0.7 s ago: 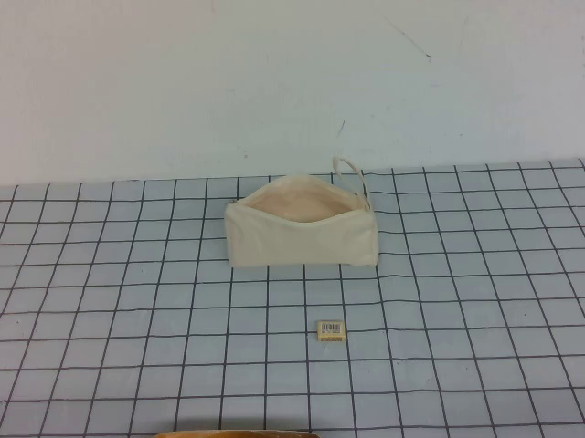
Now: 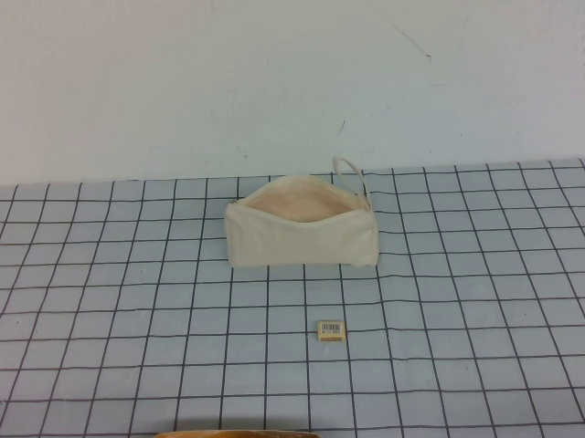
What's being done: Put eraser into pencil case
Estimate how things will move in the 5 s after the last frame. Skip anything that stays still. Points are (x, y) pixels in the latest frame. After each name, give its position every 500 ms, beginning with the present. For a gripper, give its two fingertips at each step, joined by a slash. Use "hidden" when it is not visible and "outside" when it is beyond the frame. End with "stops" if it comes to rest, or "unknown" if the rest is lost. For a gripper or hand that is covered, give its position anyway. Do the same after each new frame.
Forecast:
small yellow eraser with barcode: (331, 330) (331, 330) (331, 330) (331, 330) (331, 330) (331, 327) (330, 320) (329, 312) hidden hidden hidden
robot's right gripper: outside outside outside outside (495, 321)/(495, 321) (335, 309)/(373, 296) (311, 328)/(355, 315) (319, 334)/(345, 326) (297, 194)/(321, 180) (297, 194)/(329, 176) (358, 99)/(359, 99)

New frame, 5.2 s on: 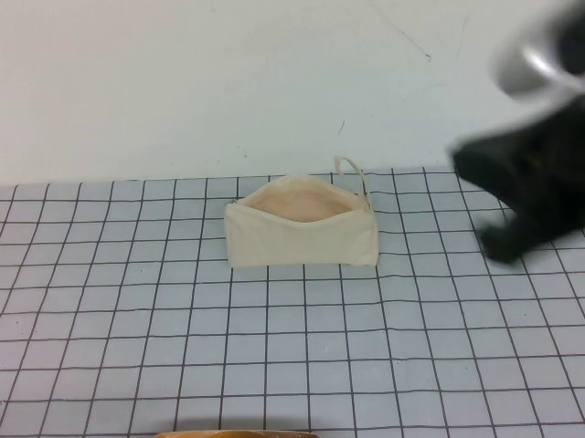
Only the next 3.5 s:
robot's right gripper: (459, 165)/(460, 164) outside outside outside stops

